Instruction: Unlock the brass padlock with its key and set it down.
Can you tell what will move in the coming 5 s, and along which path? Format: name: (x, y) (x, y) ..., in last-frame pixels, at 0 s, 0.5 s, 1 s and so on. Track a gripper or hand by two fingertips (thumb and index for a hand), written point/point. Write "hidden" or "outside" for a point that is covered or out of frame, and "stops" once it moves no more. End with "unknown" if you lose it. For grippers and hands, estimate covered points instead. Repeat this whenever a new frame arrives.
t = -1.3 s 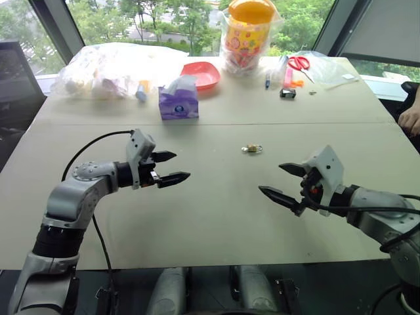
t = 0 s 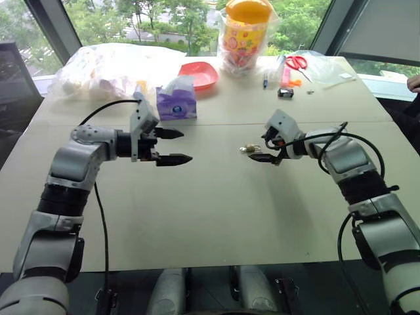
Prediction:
brass padlock: (253, 148) (251, 149) (247, 136) (244, 119) (241, 116) (238, 112) (237, 112) (236, 113) (236, 112) (237, 113) (237, 122)
small silver key: (243, 150) (242, 151) (238, 138) (235, 121) (232, 117) (229, 113) (228, 113) (227, 114) (227, 114) (228, 115) (229, 123)
left gripper: (184, 135)/(193, 158) (184, 144)/(195, 166) (188, 137)/(200, 155) (198, 125)/(209, 138) (212, 118)/(219, 126) (226, 111)/(229, 115) (229, 110)/(231, 113) (229, 112)/(230, 114) (227, 112)/(230, 115) (228, 113)/(231, 115) (230, 122)/(231, 124)
right gripper: (261, 137)/(247, 156) (251, 144)/(243, 155) (245, 133)/(240, 140) (243, 115)/(238, 124) (240, 110)/(235, 121) (237, 105)/(232, 119) (237, 105)/(231, 119) (236, 106)/(230, 119) (236, 105)/(229, 119) (236, 105)/(230, 119) (238, 115)/(231, 128)
human hand: (412, 89)/(409, 90) (399, 94)/(391, 91) (398, 96)/(389, 92) (403, 98)/(393, 92) (405, 97)/(395, 91) (407, 97)/(397, 91) (409, 96)/(398, 91) (406, 98)/(394, 92) (387, 98)/(384, 99) (385, 110)/(388, 117) (399, 127)/(403, 135)

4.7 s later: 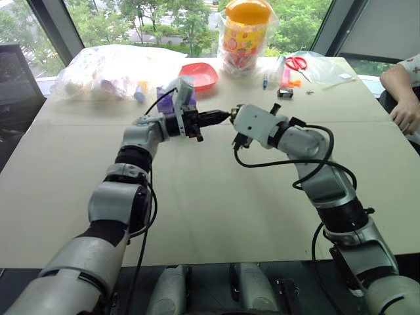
brass padlock: (237, 113) (238, 129) (234, 116) (233, 116) (231, 119) (223, 121) (229, 123) (232, 124) (231, 131) (232, 141) (235, 152)
small silver key: (228, 115) (230, 129) (224, 118) (223, 117) (221, 119) (212, 121) (218, 123) (220, 124) (221, 129) (222, 140) (226, 153)
left gripper: (229, 114)/(231, 115) (231, 127)/(232, 129) (222, 114)/(227, 119) (227, 114)/(232, 119) (226, 116)/(230, 121) (218, 119)/(222, 122) (223, 119)/(228, 124) (226, 119)/(231, 125) (226, 124)/(230, 131) (227, 136)/(232, 141) (230, 146)/(237, 151)
right gripper: (237, 106)/(231, 119) (239, 122)/(232, 134) (232, 108)/(226, 123) (232, 108)/(228, 124) (238, 106)/(229, 131) (259, 114)/(245, 145) (244, 118)/(241, 122) (237, 122)/(233, 125) (240, 135)/(237, 139) (262, 150)/(258, 153) (274, 158)/(271, 162)
human hand: (391, 117)/(394, 125) (405, 133)/(408, 141) (407, 135)/(411, 143) (408, 135)/(411, 144) (407, 134)/(410, 142) (405, 133)/(408, 140) stops

